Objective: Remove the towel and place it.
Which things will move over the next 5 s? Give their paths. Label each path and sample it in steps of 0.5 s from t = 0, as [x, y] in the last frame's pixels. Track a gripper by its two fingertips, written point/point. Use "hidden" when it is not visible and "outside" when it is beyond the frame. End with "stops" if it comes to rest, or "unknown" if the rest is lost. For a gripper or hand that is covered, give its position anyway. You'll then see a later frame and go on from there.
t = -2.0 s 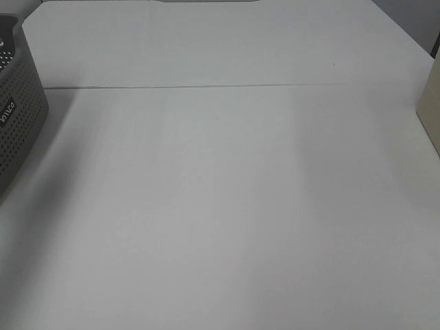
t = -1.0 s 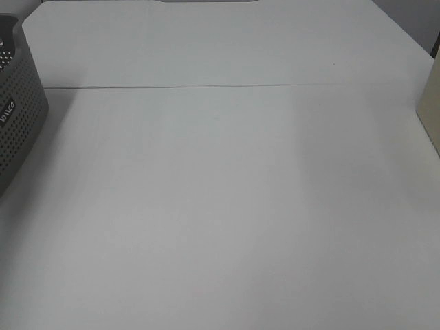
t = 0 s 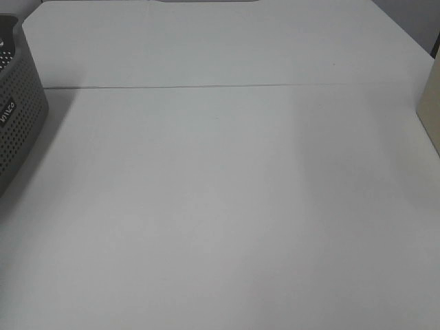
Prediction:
dark grey towel: hidden hidden hidden hidden hidden hidden hidden [27, 39] [48, 54] [70, 51] [93, 57]

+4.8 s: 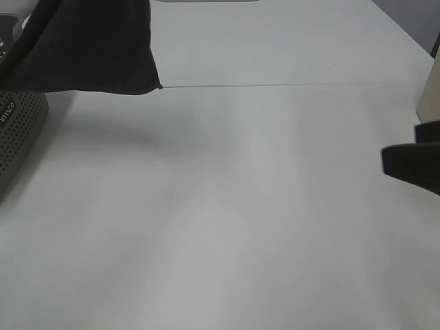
dark grey towel: [88, 51] [100, 66] [98, 67] [95, 66] [95, 67] [95, 67] [95, 67] [95, 67] [94, 67] [97, 67] [126, 50]
right gripper: [383, 161]/[415, 135] [268, 109]/[284, 82] [213, 102]/[227, 82] [163, 99]/[176, 86] [140, 100]/[155, 89] [133, 115]/[149, 103] [128, 118]/[145, 105] [128, 109]/[145, 99] [130, 113]/[140, 107] [142, 119]/[145, 117] [204, 75]/[206, 73]

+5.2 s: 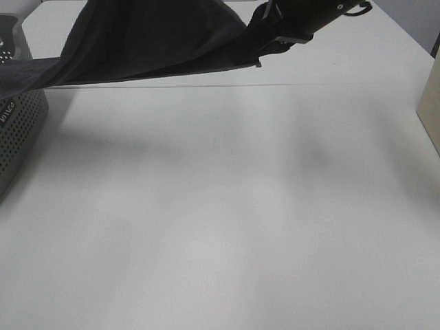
dark grey towel: [137, 43] [175, 53] [213, 63] [232, 79] [245, 81] [245, 66] [245, 59] [257, 52] [248, 47] [241, 46] [241, 47]

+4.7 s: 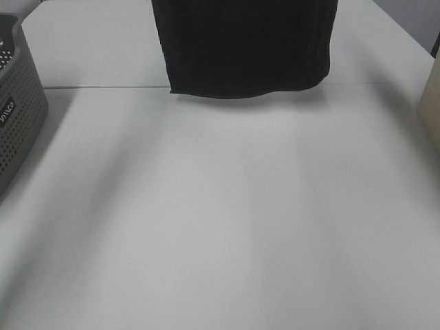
dark grey towel: [246, 46] [239, 48] [231, 49] [227, 50] [225, 51] [227, 50] [253, 55] [288, 73] [275, 87] [238, 104] [241, 221]

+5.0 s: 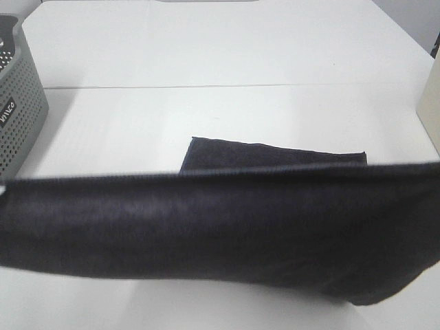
dark grey towel: [241, 221] [256, 245] [254, 247] [256, 250] [256, 250] [258, 246] stops
left gripper: outside outside outside outside outside outside outside [67, 291]/[25, 212] [84, 70]/[77, 67] outside outside
right gripper: outside outside outside outside outside outside outside [421, 270]/[439, 223] [373, 154]/[421, 105] outside outside

